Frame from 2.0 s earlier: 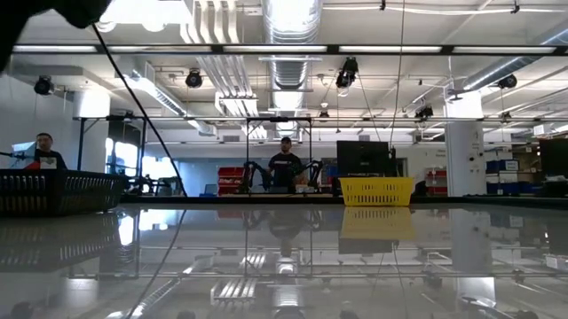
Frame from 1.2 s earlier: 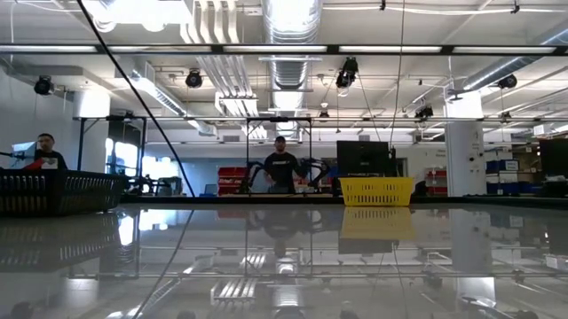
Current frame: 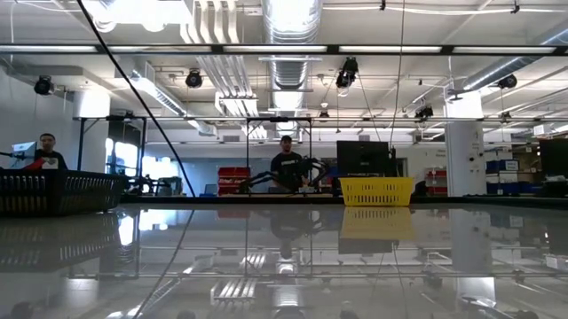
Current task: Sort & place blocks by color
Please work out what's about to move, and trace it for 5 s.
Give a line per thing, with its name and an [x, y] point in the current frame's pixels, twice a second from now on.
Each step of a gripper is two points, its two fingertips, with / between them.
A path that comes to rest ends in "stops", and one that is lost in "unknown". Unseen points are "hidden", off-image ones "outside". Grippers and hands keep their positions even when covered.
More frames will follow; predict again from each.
blue block: hidden hidden hidden hidden hidden hidden hidden [408, 123] [387, 138] hidden hidden
robot's left gripper: outside outside [214, 7]/outside outside outside outside outside outside outside outside [258, 13]/[256, 3]
robot's right gripper: outside outside outside [561, 3]/[480, 54] outside outside outside outside/[544, 180] [381, 132]/[378, 129] [387, 176]/[387, 175] [379, 170]/[381, 170]

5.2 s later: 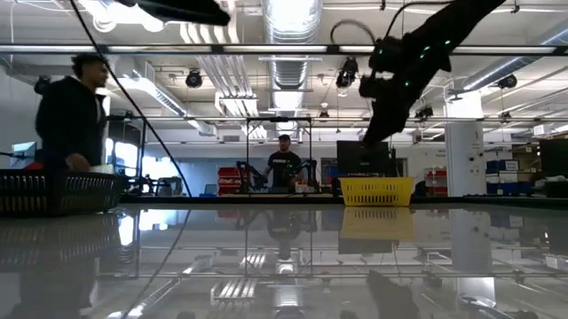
robot's left gripper: [230, 18]/[224, 9] [175, 78]/[172, 74] [156, 101]/[156, 101] [138, 122]/[138, 122] [134, 110]/[134, 110] [128, 88]/[128, 88] [129, 95]/[129, 95] [129, 105]/[129, 105] [129, 114]/[129, 114] [128, 120]/[128, 120] [127, 125]/[127, 125]
robot's right gripper: [367, 146]/[369, 150] [367, 84]/[361, 91] [394, 45]/[387, 52] [401, 52]/[393, 57] [419, 54]/[413, 59] [428, 48]/[422, 53] stops

